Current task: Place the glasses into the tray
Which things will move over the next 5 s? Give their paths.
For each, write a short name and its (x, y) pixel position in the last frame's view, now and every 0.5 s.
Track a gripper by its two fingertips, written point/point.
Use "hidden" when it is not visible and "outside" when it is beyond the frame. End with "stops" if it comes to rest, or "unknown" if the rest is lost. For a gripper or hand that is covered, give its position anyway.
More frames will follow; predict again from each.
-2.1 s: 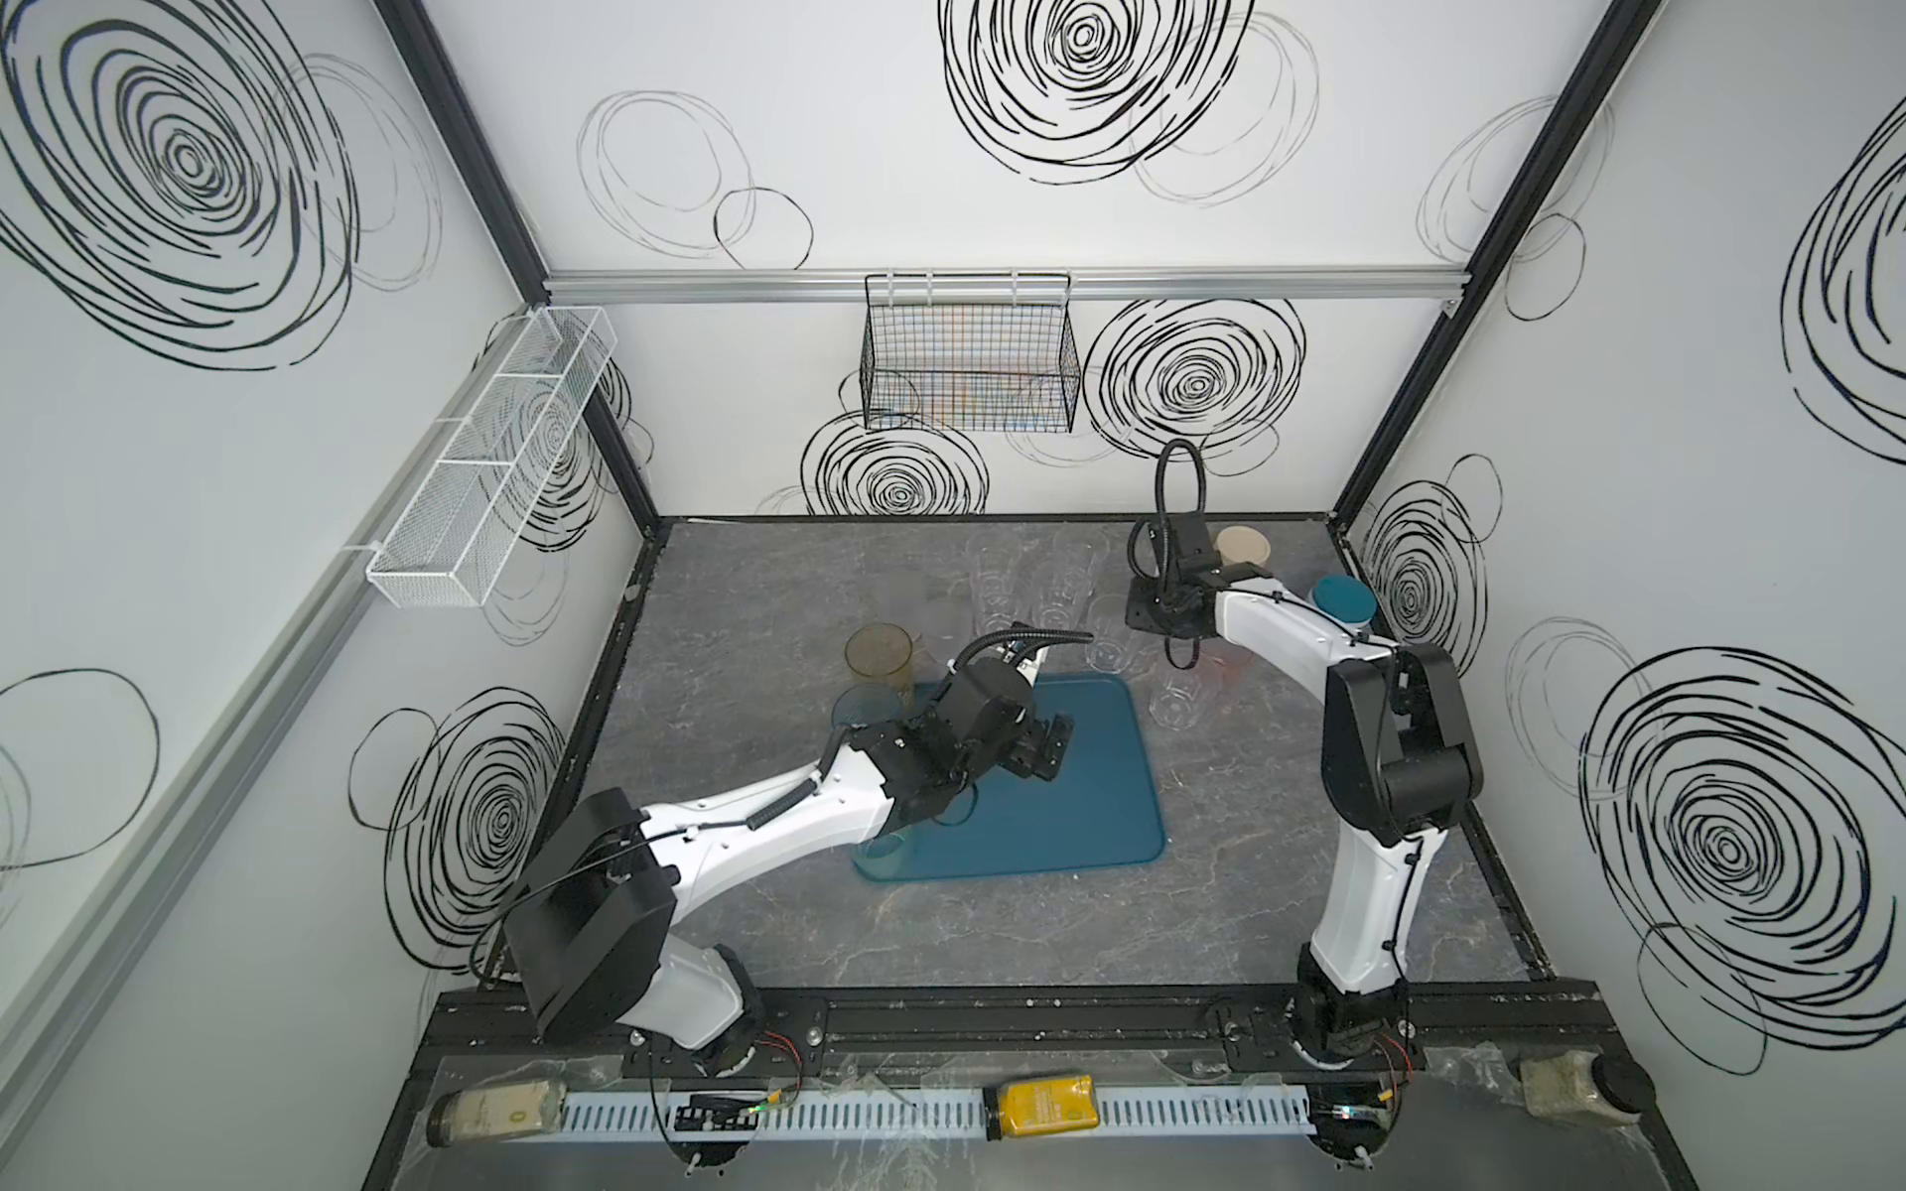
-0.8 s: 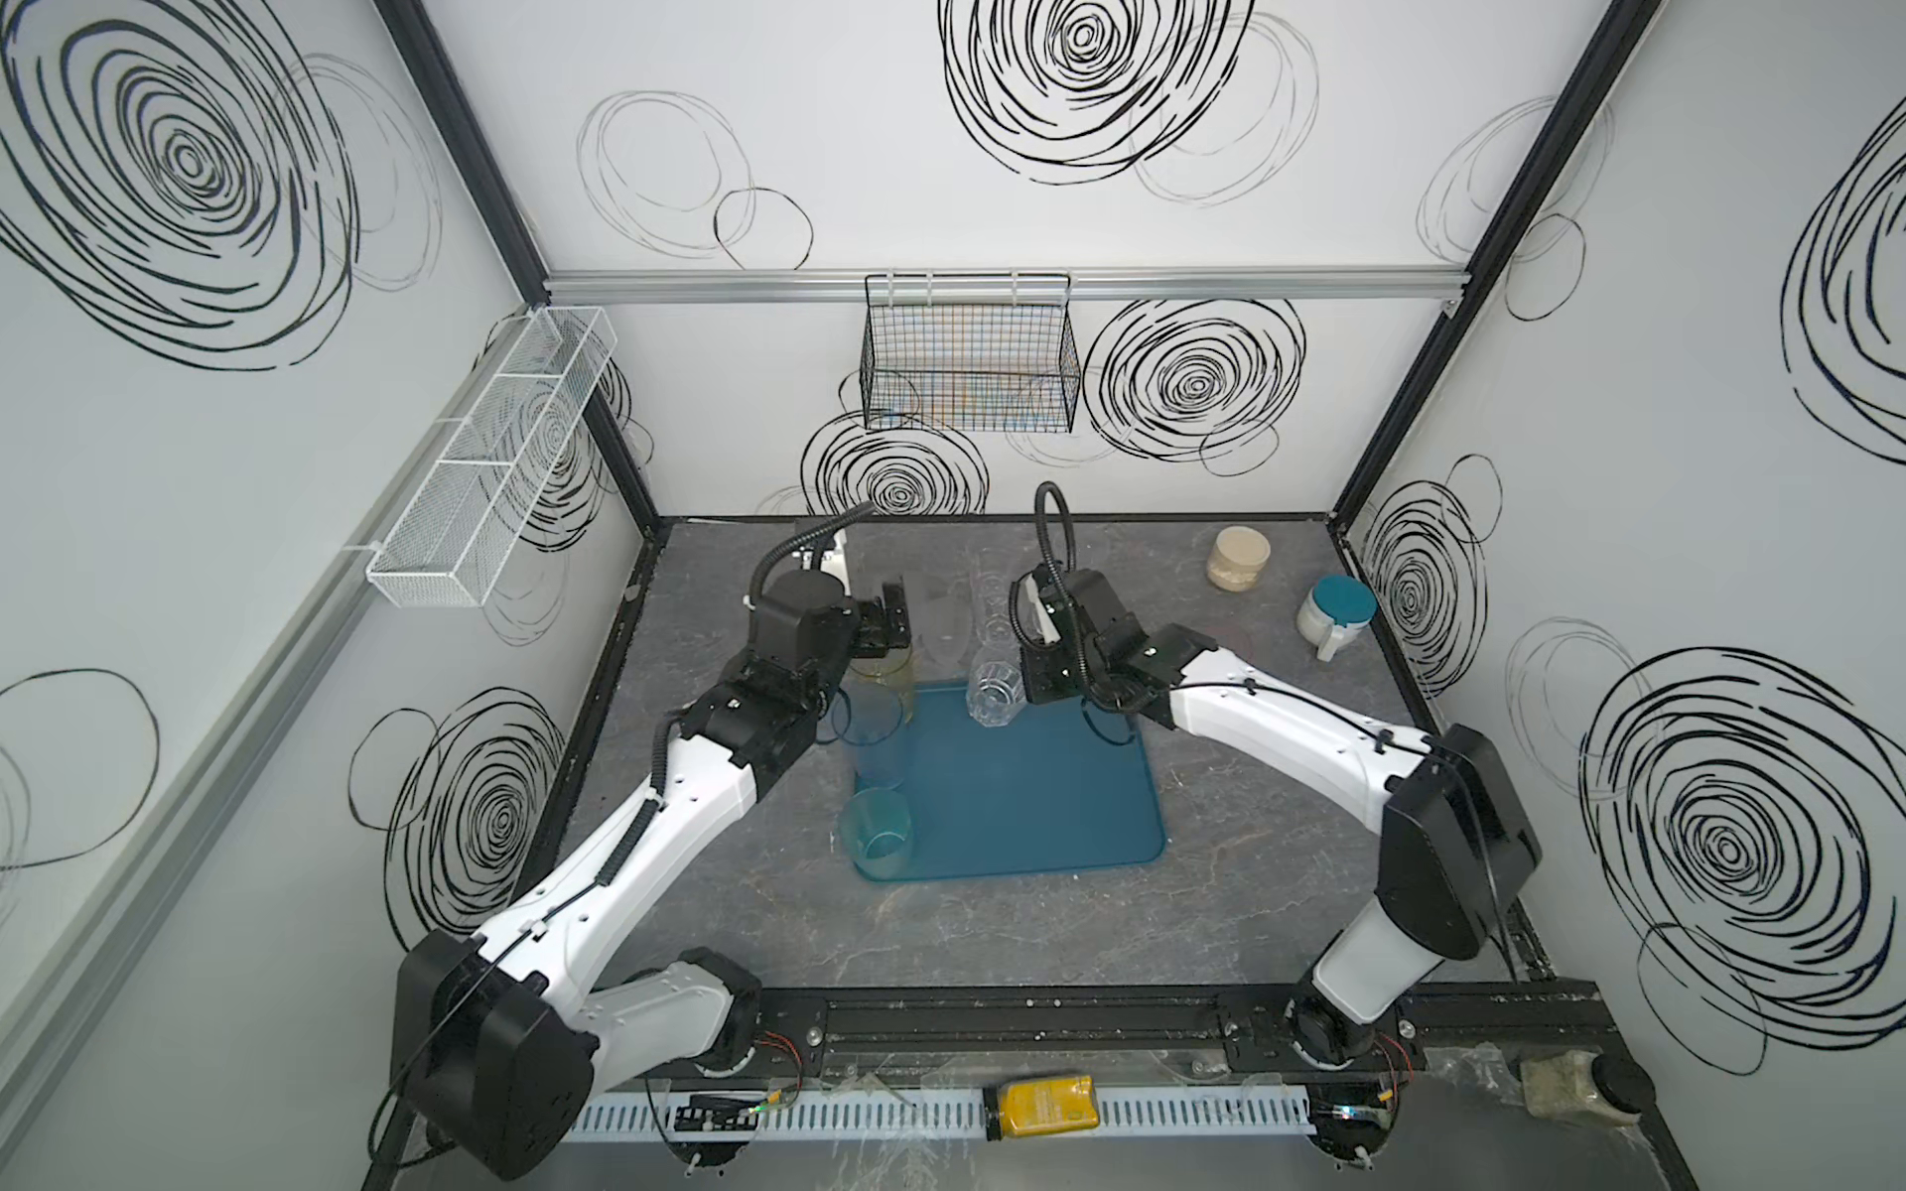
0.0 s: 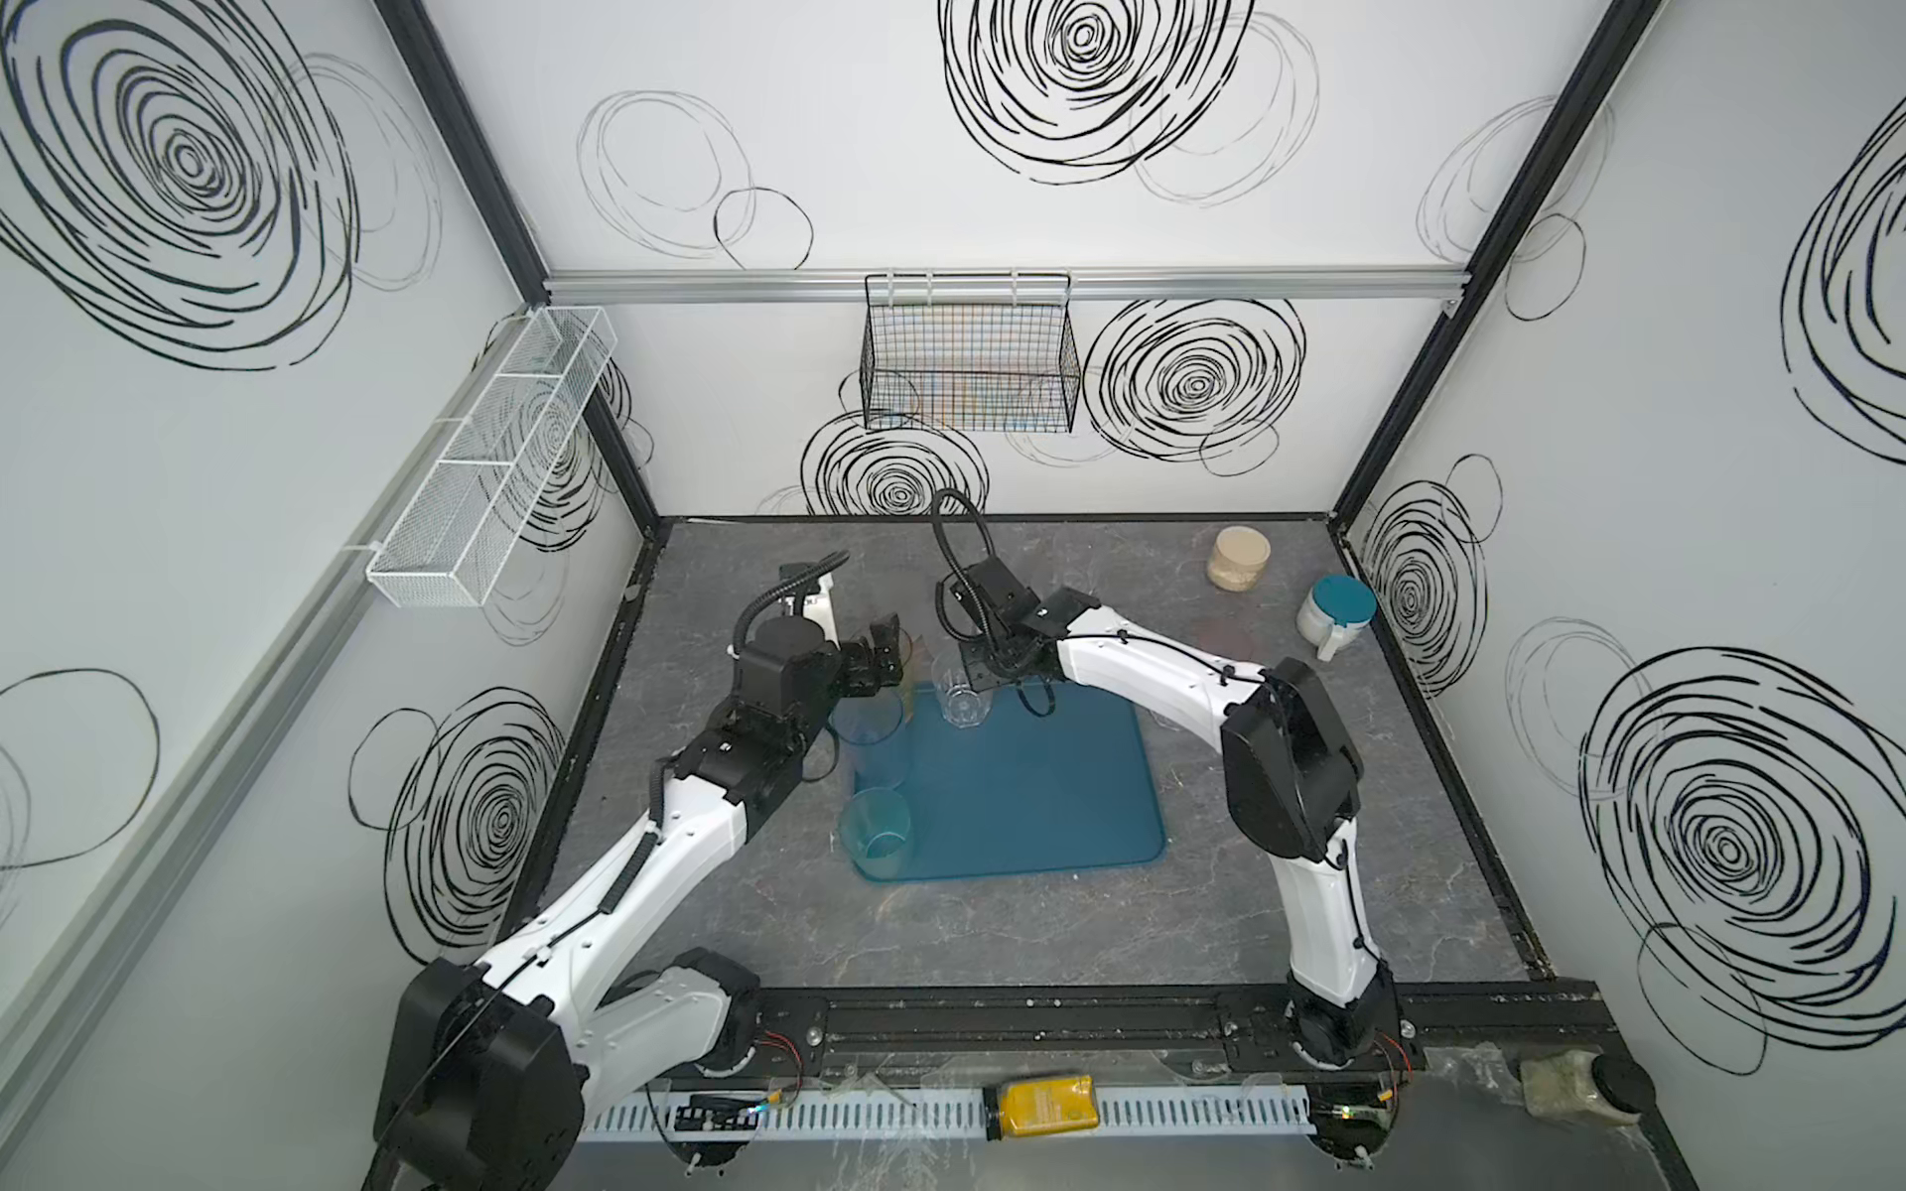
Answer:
clear glass: (1048, 616) (1048, 616) (1048, 616) (1048, 616) (1048, 616) (1048, 616) (1054, 660) (1022, 725) (961, 758) stops
robot's left gripper: (824, 623)/(895, 619) (819, 626)/(890, 619) (832, 625)/(903, 623) (954, 682)/(1026, 713) (984, 718)/(1049, 760) (964, 709)/(1032, 747) (889, 662)/(965, 684) (807, 682)/(883, 692) (813, 698)/(888, 708) (831, 703)/(907, 714) (859, 689)/(935, 704)
robot's right gripper: (983, 668)/(986, 667) (976, 669)/(981, 668) (998, 647)/(1024, 644) (1104, 571)/(1133, 577) (1073, 571)/(1093, 576) (1076, 591)/(1081, 592) (1083, 582)/(1088, 582) (1052, 727)/(1056, 726) (974, 739)/(979, 737) (964, 740)/(979, 734) (985, 708)/(1013, 704)

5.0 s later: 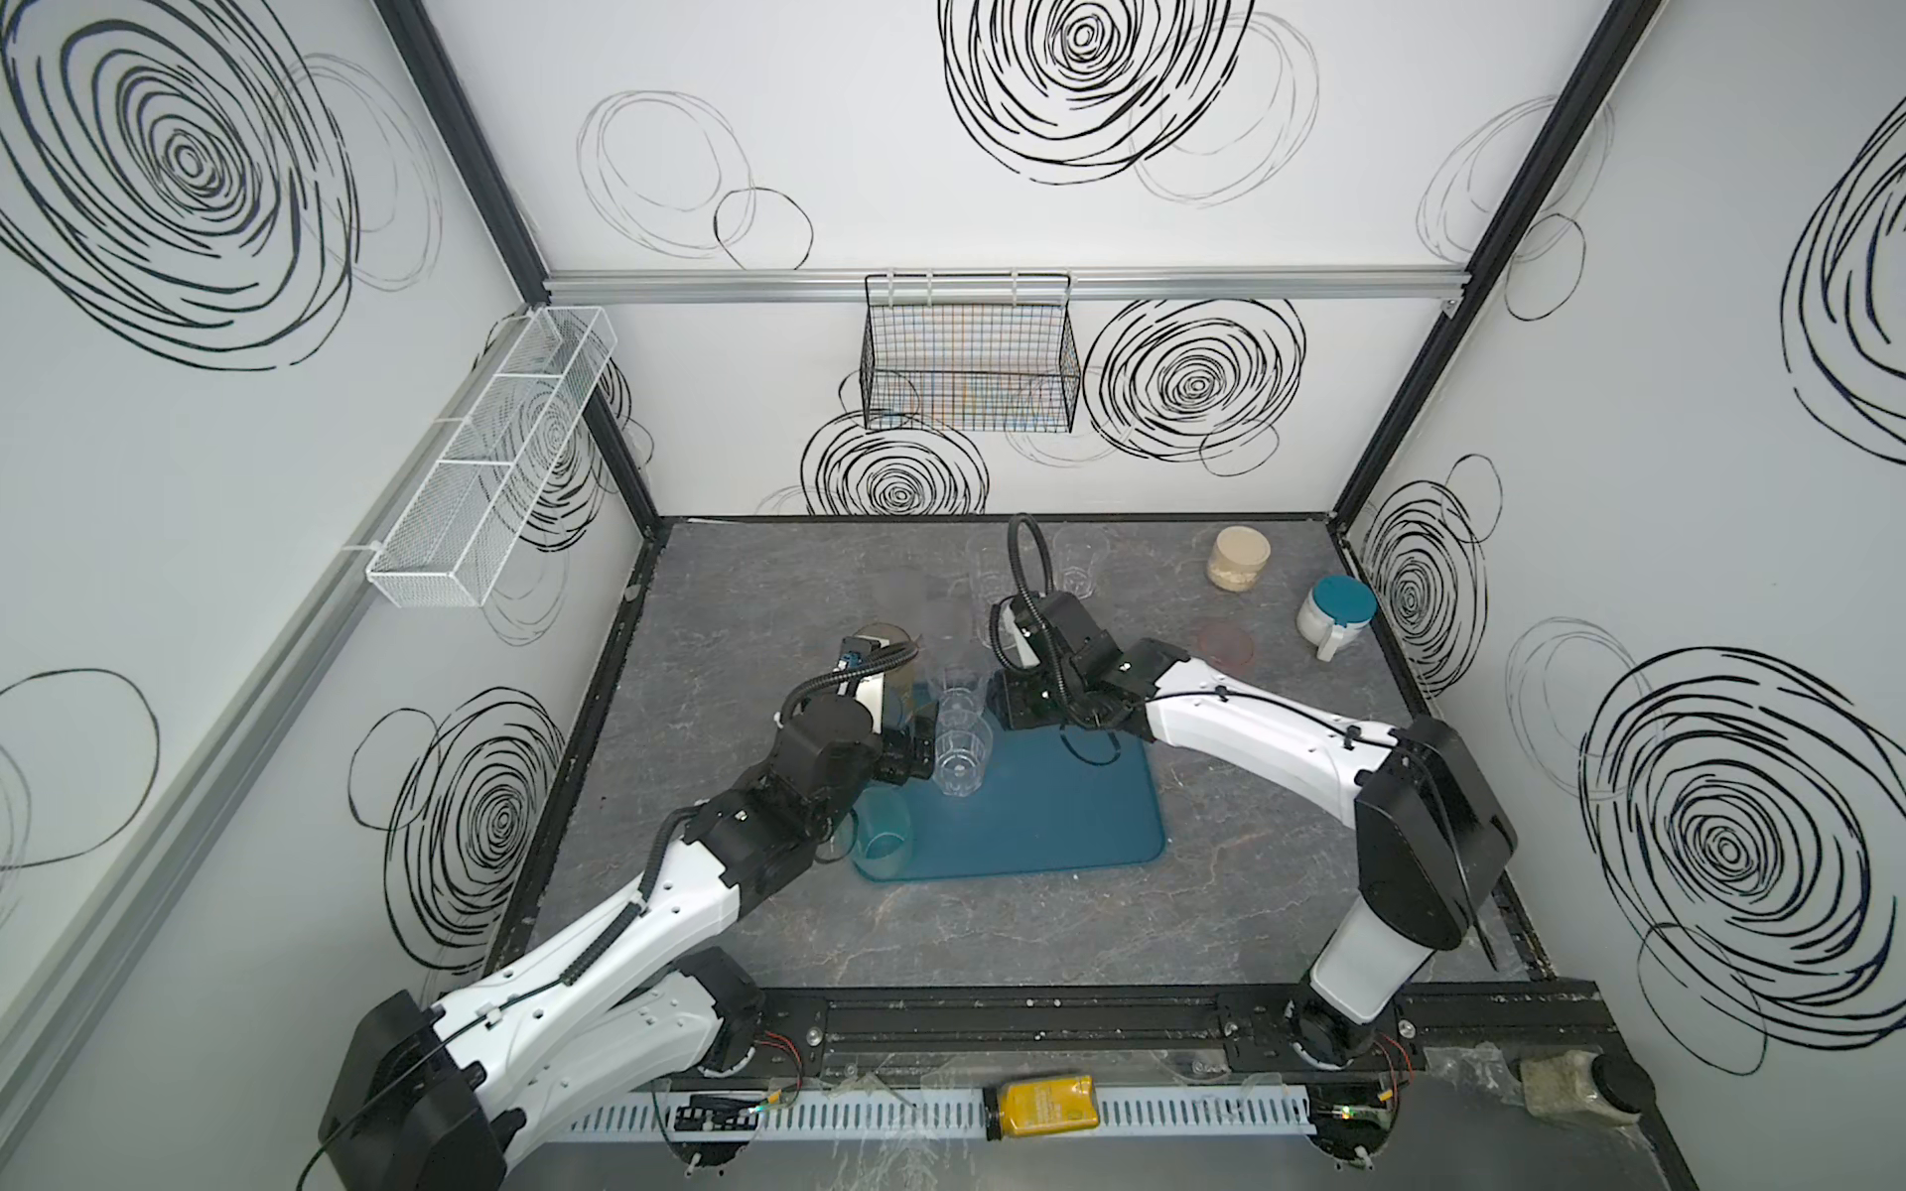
clear glass: (1072, 572) (1072, 572) (1072, 572) (1072, 572) (1073, 576) (1077, 595) (1100, 608) (1067, 713) (1023, 806) (966, 828) (948, 828)
robot's left gripper: (859, 689)/(935, 704) (891, 684)/(965, 704) (905, 690)/(978, 713) (897, 685)/(968, 704) (902, 689)/(973, 710) (909, 694)/(979, 717) (910, 694)/(983, 717) (884, 698)/(958, 721) (847, 699)/(923, 715) (837, 706)/(913, 721) (835, 710)/(910, 723)
robot's right gripper: (985, 708)/(1013, 704) (1034, 679)/(1064, 680) (1046, 651)/(1076, 655) (1075, 552)/(1106, 563) (1084, 551)/(1107, 559) (1101, 571)/(1105, 573) (1129, 591)/(1132, 592) (1106, 701)/(1110, 701) (1050, 796)/(1053, 794) (987, 804)/(990, 802) (966, 821)/(977, 816)

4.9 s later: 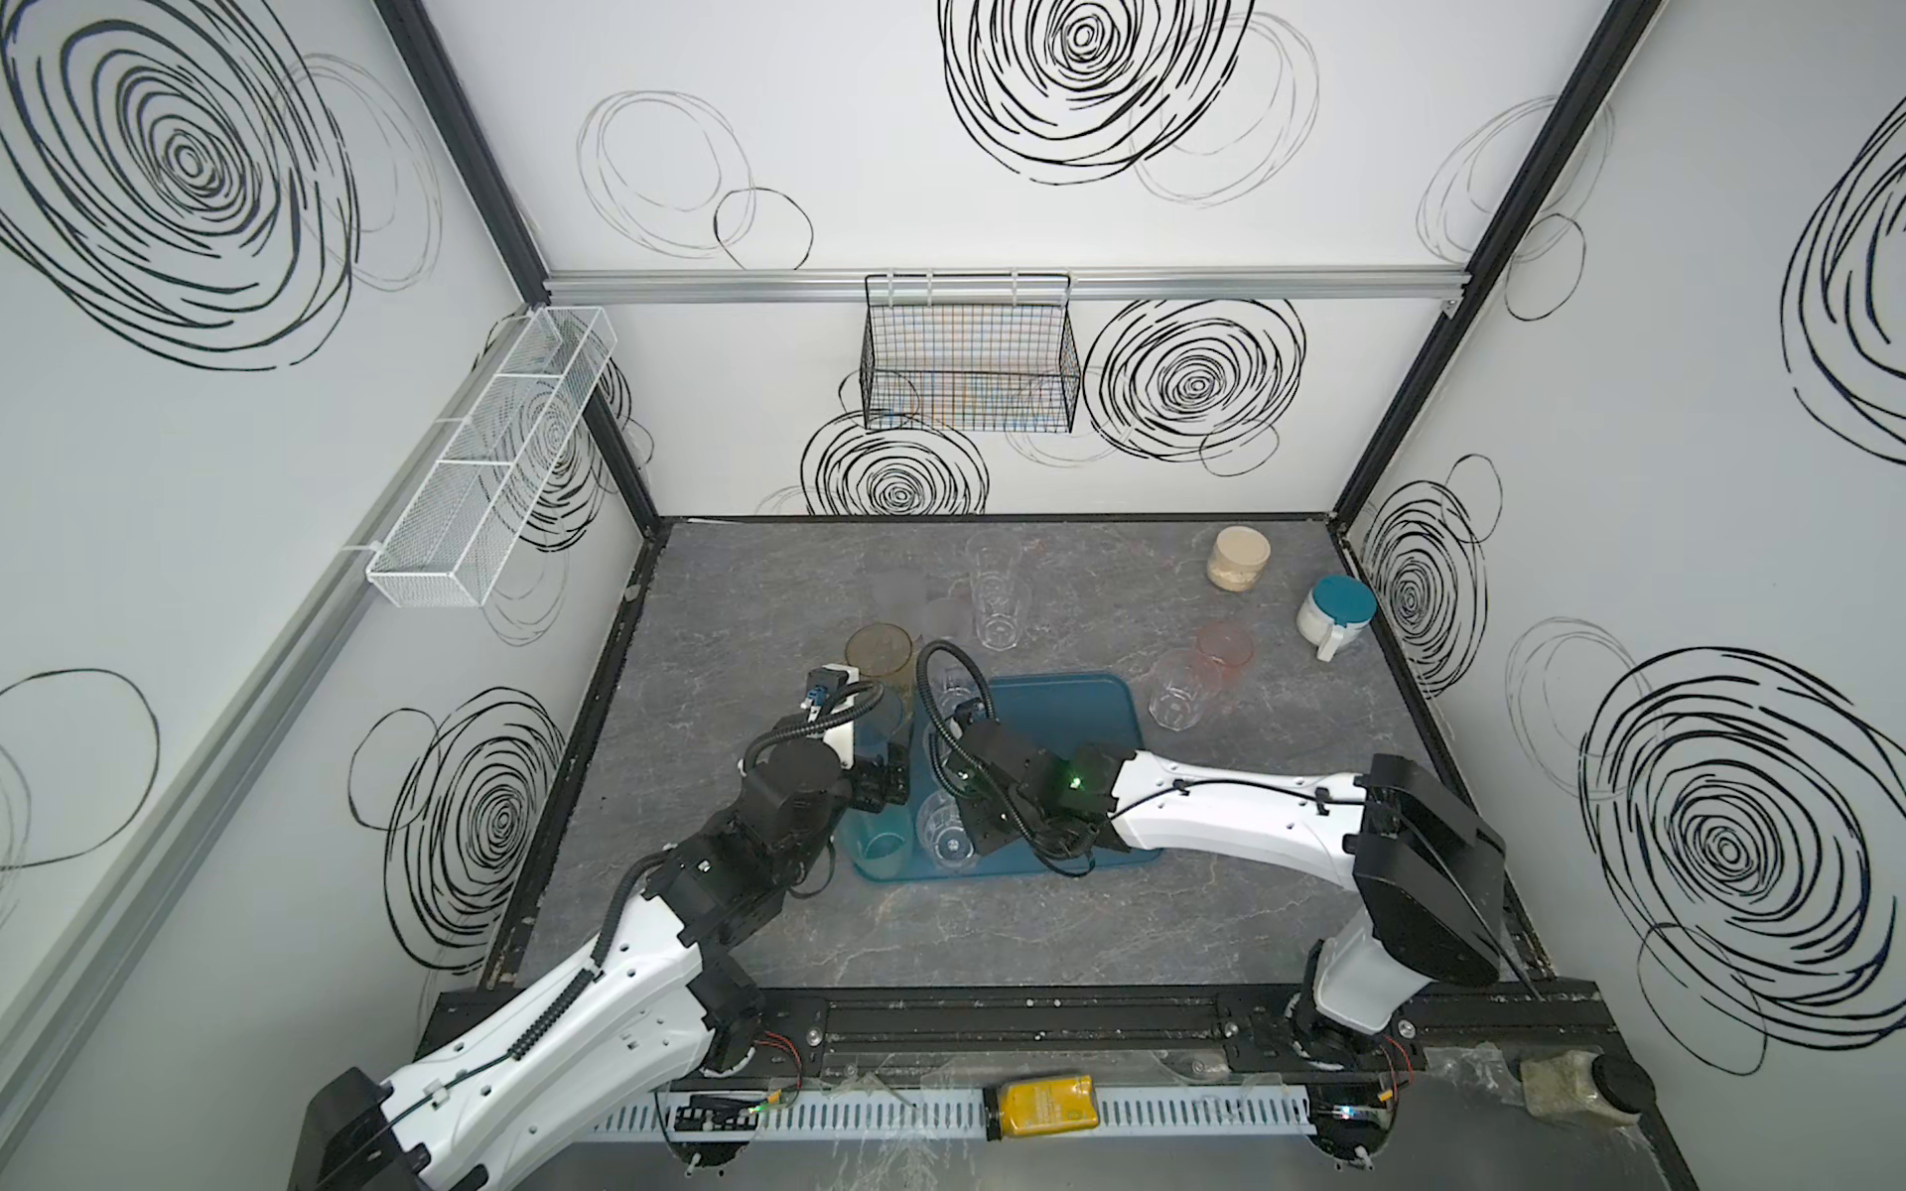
clear glass: (998, 622) (998, 622) (998, 622) (998, 622) (1009, 619) (1043, 611) (1048, 659) (1032, 690) stops
robot's left gripper: (835, 710)/(910, 723) (828, 704)/(905, 716) (897, 724)/(971, 752) (924, 701)/(996, 732) (877, 689)/(951, 707) (868, 688)/(943, 703) (846, 690)/(921, 701) (841, 690)/(917, 700) (840, 693)/(915, 702) (828, 694)/(907, 702) (906, 702)/(981, 729)
robot's right gripper: (968, 817)/(978, 813) (977, 787)/(1002, 777) (1038, 655)/(1071, 653) (1027, 592)/(1059, 596) (1013, 589)/(1028, 591) (1060, 599)/(1065, 600) (1079, 664)/(1084, 664) (1053, 680)/(1058, 679) (1044, 672)/(1056, 670) (1039, 656)/(1063, 653) (1060, 572)/(1090, 580)

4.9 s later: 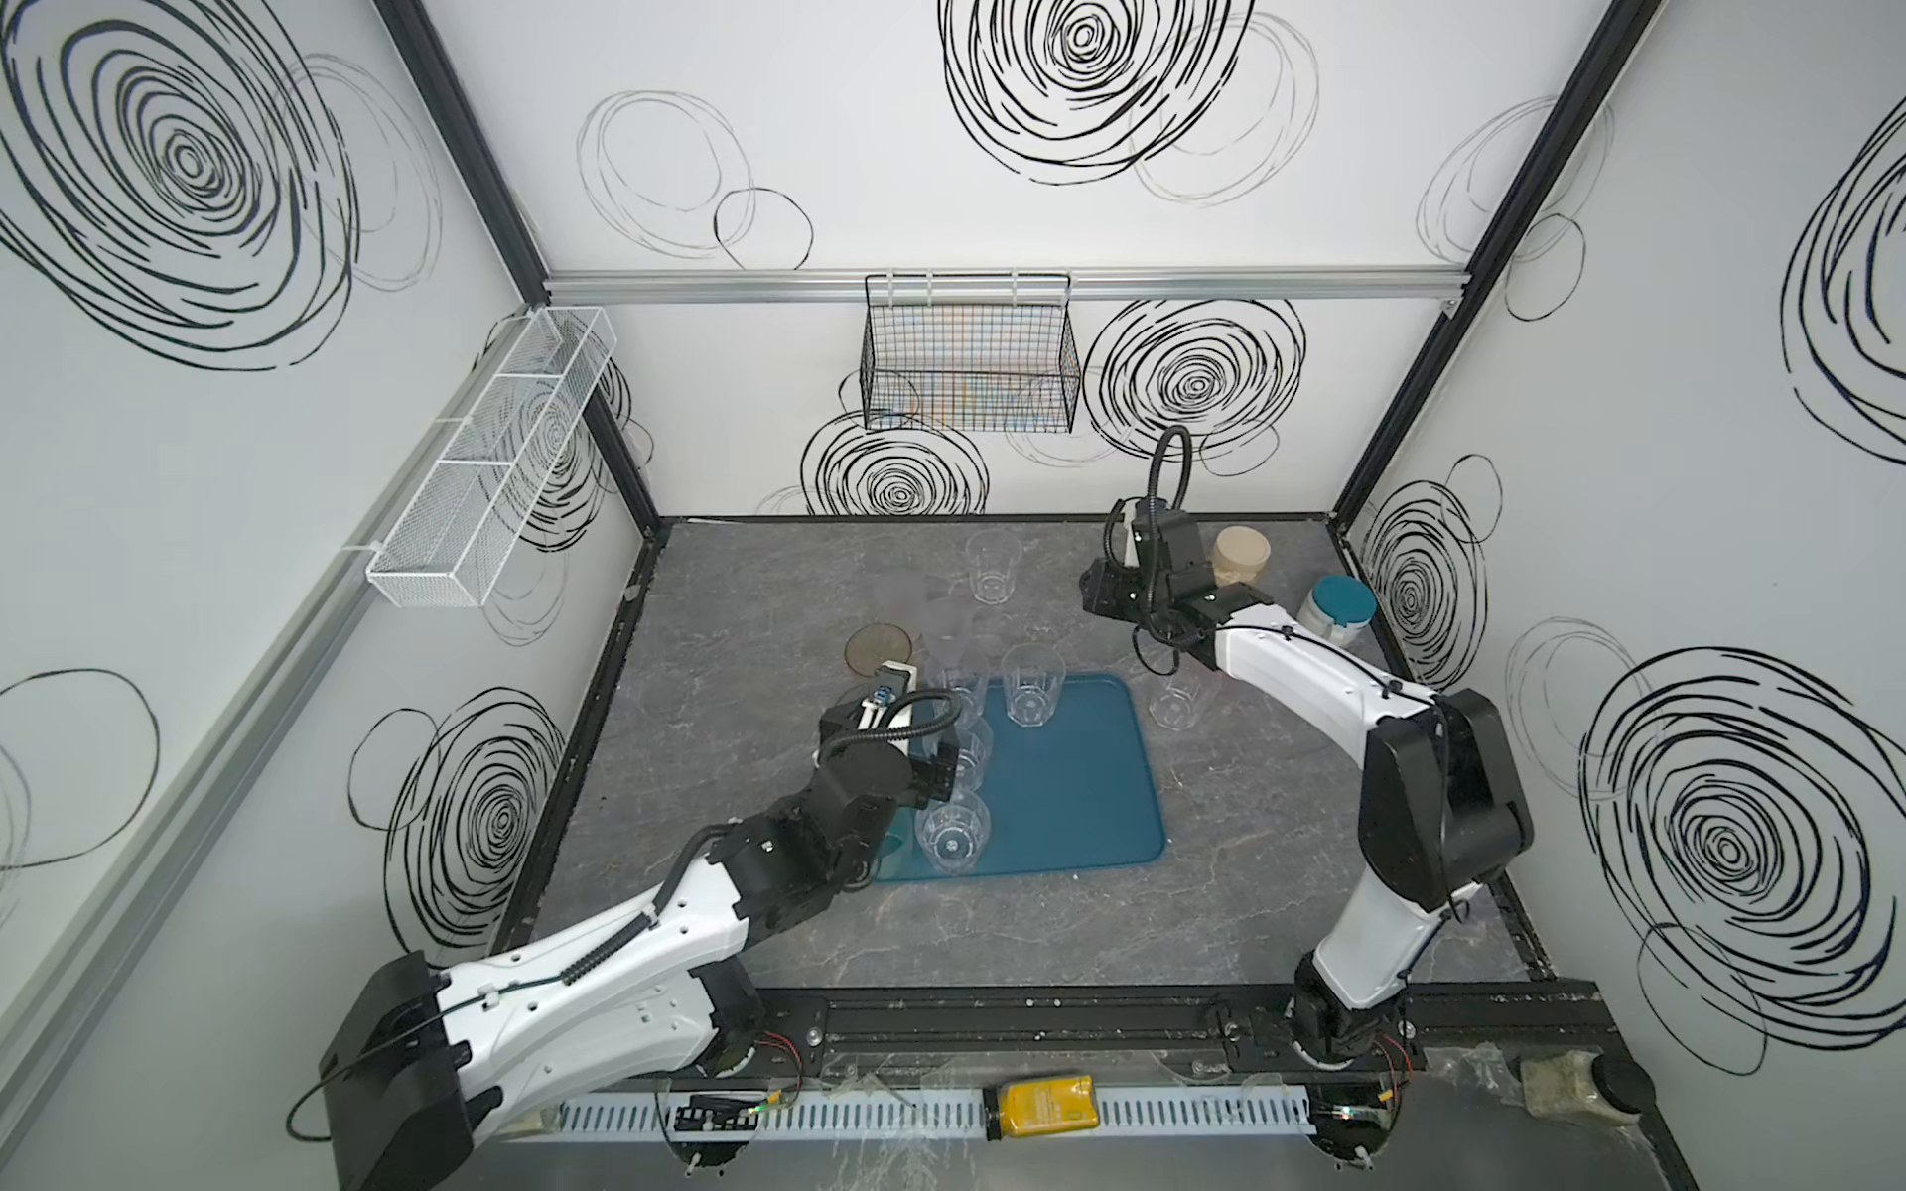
clear glass: (992, 584) (992, 584) (992, 584) (1001, 584) (1060, 568) (1116, 605) (1109, 724) (1080, 745) (1054, 756) stops
robot's left gripper: (869, 699)/(948, 718) (912, 698)/(986, 727) (892, 694)/(966, 718) (891, 697)/(964, 721) (889, 693)/(963, 719) (946, 687)/(1018, 720) (921, 686)/(993, 717) (903, 681)/(976, 708) stops
robot's right gripper: (1074, 583)/(1104, 589) (1020, 553)/(1048, 563) (1006, 545)/(1027, 553) (1026, 567)/(1034, 570) (1059, 563)/(1063, 565) (1141, 603)/(1145, 605) (1144, 721)/(1150, 721) (1090, 746)/(1099, 744) (1074, 740)/(1086, 738) (1061, 730)/(1076, 729) (1066, 744)/(1095, 744)

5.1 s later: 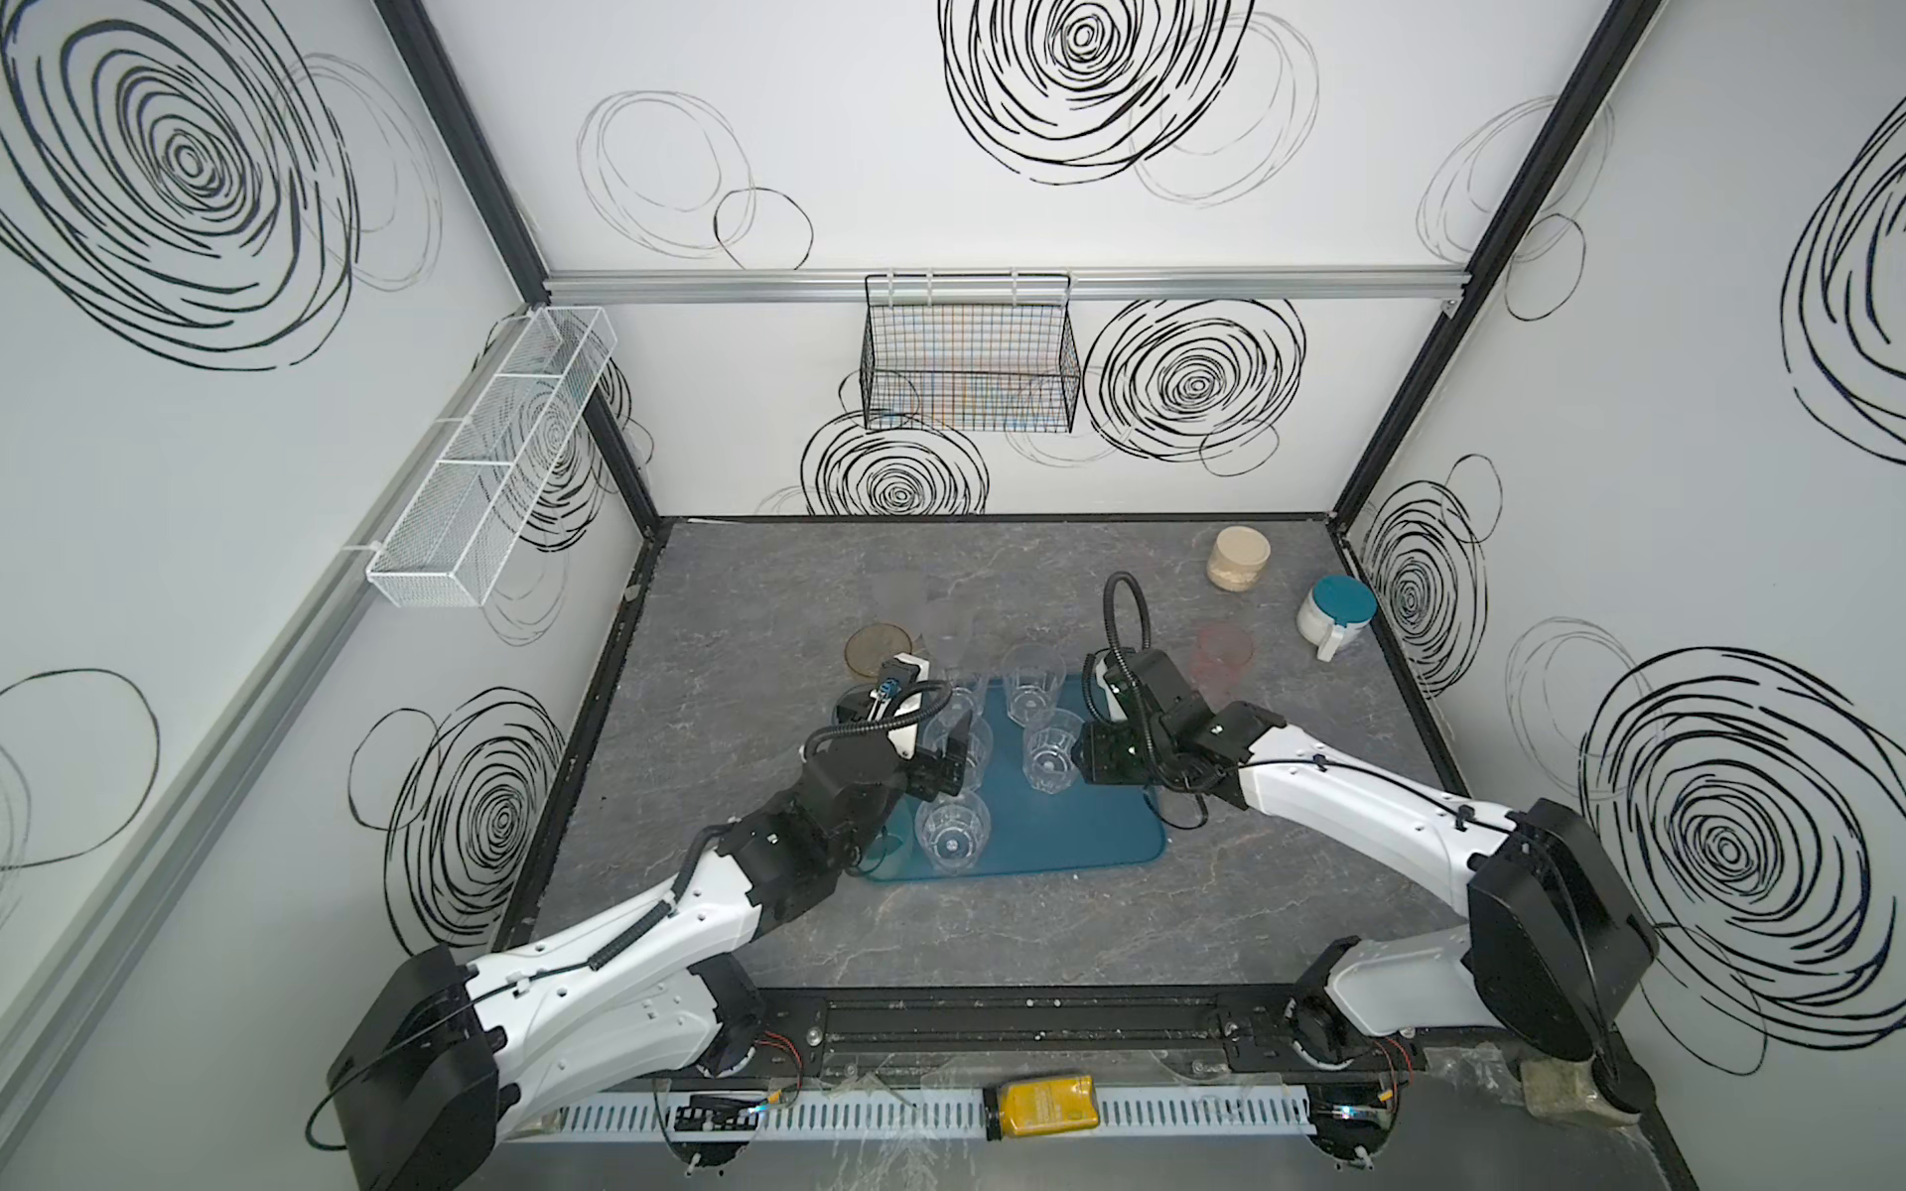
clear glass: hidden (1173, 700) (1173, 700) (1173, 700) (1173, 700) (1145, 690) (1123, 750) (1082, 815) (1048, 835) stops
robot's left gripper: (896, 687)/(969, 714) (894, 687)/(967, 712) (886, 675)/(961, 699) (774, 666)/(852, 664) (786, 691)/(859, 689) (785, 686)/(861, 682) (906, 711)/(980, 732) (921, 716)/(994, 738) (911, 721)/(983, 742) stops
robot's right gripper: (1068, 759)/(1096, 760) (1043, 757)/(1065, 758) (1062, 709)/(1091, 709) (1203, 649)/(1241, 661) (1206, 681)/(1221, 687) (1185, 678)/(1188, 679) (1150, 729)/(1154, 728) (1113, 798)/(1116, 797) (1069, 818)/(1072, 817) (1067, 810)/(1070, 809) (1054, 808)/(1078, 800)

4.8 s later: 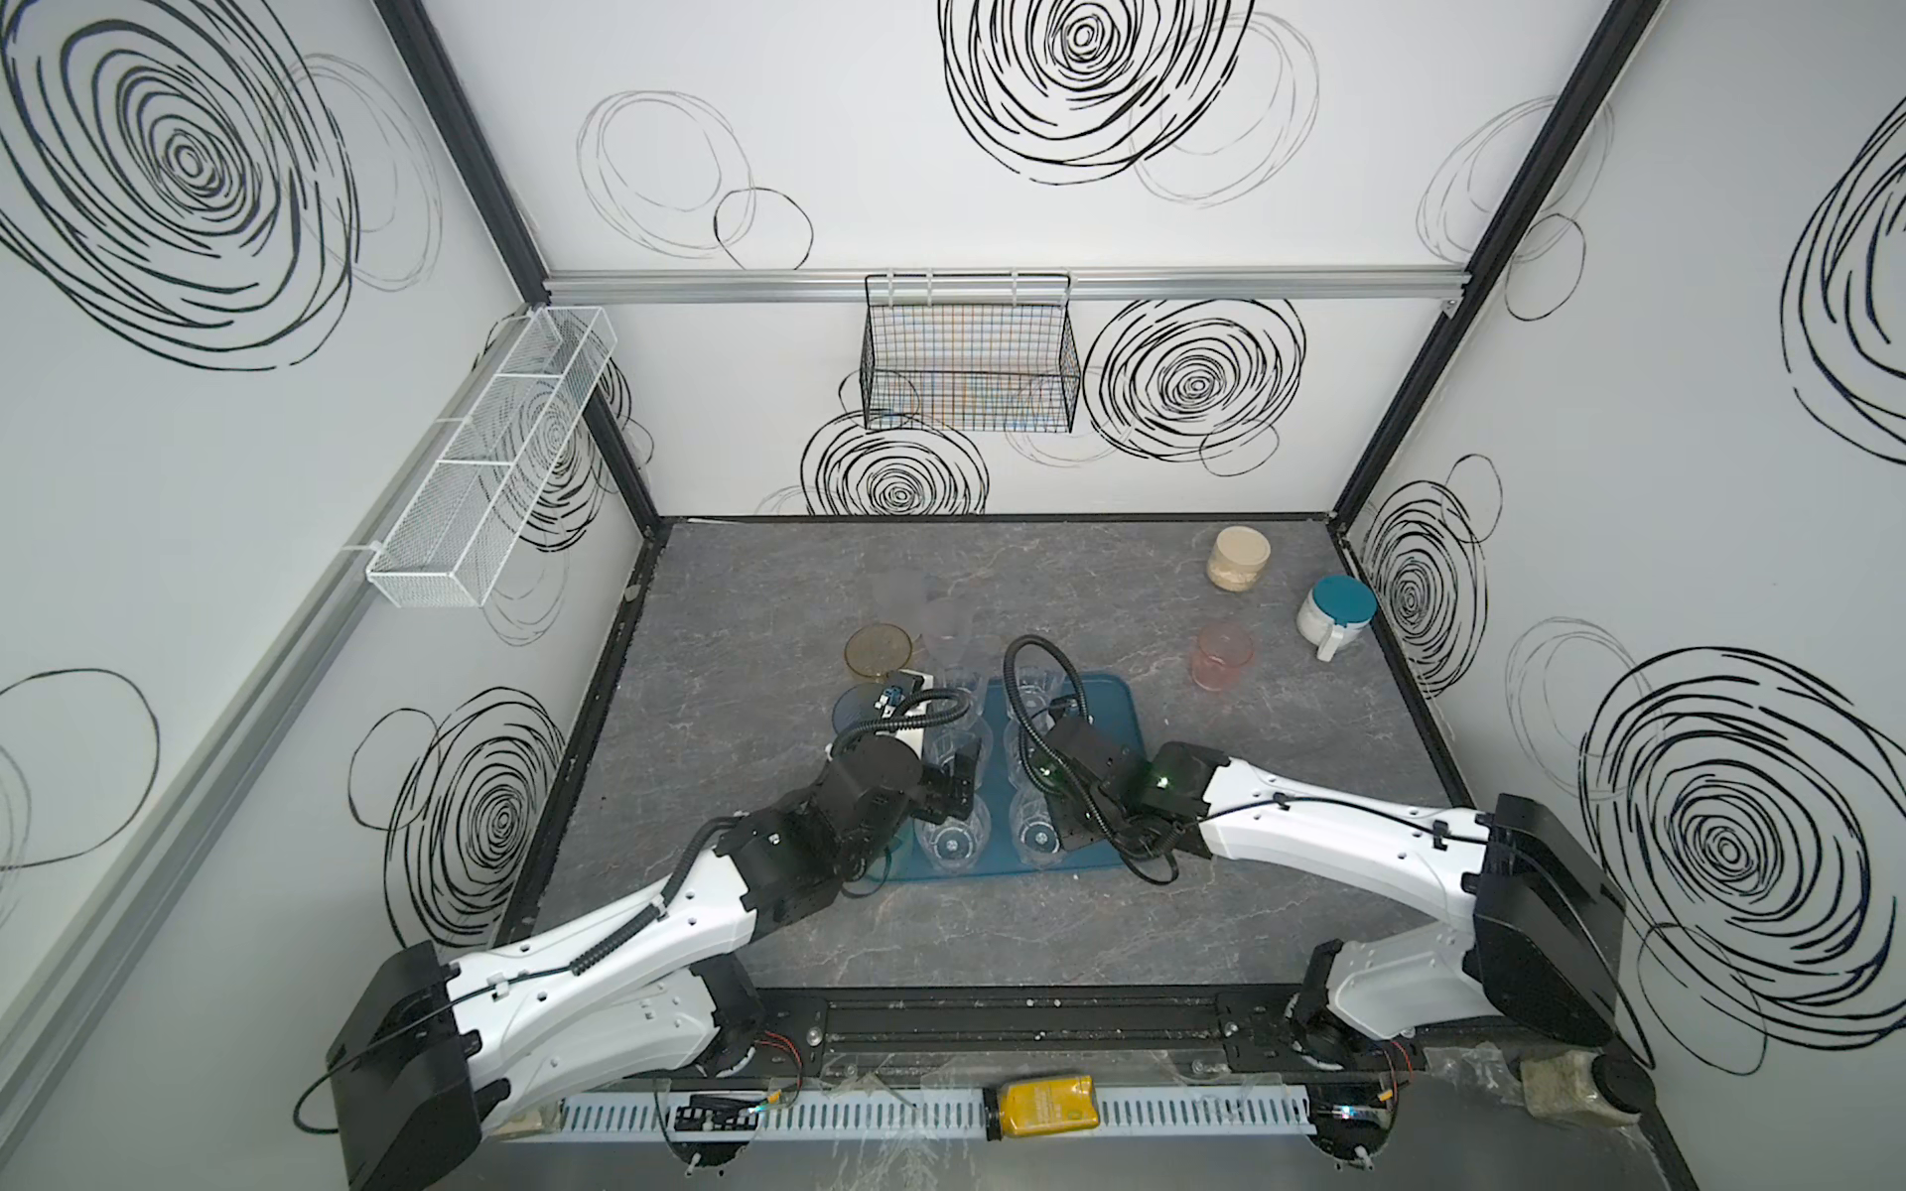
frosted glass: (899, 590) (899, 590) (899, 590) (899, 590) (899, 590) (901, 586) (902, 565) (1054, 607) (1138, 670) (1111, 680) (1100, 687)
robot's left gripper: (905, 722)/(978, 742) (866, 698)/(940, 712) (787, 567)/(861, 562) (833, 570)/(889, 569) (861, 588)/(900, 590) (873, 585)/(888, 586) (875, 564)/(878, 564) (984, 527)/(986, 527) (1110, 650)/(1112, 651) (1088, 655)/(1092, 658) (1081, 657)/(1086, 662)
robot's right gripper: (1061, 811)/(1071, 808) (1057, 742)/(1088, 735) (1058, 643)/(1091, 642) (1065, 656)/(1096, 657) (1057, 670)/(1088, 671) (1065, 669)/(1095, 671) (1066, 671)/(1097, 672) (1148, 627)/(1180, 634) (1208, 648)/(1237, 663) (1191, 657)/(1219, 671) (1176, 660)/(1204, 674)

